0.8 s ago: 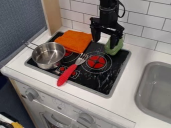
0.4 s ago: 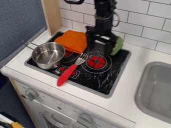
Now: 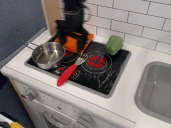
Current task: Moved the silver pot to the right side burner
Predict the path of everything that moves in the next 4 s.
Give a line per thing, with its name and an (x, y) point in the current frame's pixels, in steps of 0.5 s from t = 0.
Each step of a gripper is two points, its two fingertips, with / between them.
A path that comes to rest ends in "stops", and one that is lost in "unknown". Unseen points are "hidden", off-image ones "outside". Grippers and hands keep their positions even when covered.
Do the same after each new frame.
silver pot: (48, 56) (48, 56) (48, 56) (45, 56) (63, 52) (96, 62) (102, 70) (101, 73) (100, 77)
black robot gripper: (63, 45)/(79, 52) (60, 52)/(73, 58) (57, 60)/(66, 65) (55, 61)/(60, 64) (75, 57)/(79, 60) (108, 73)/(112, 77) (114, 82)/(118, 86) (112, 85)/(116, 90) (110, 89)/(114, 94)

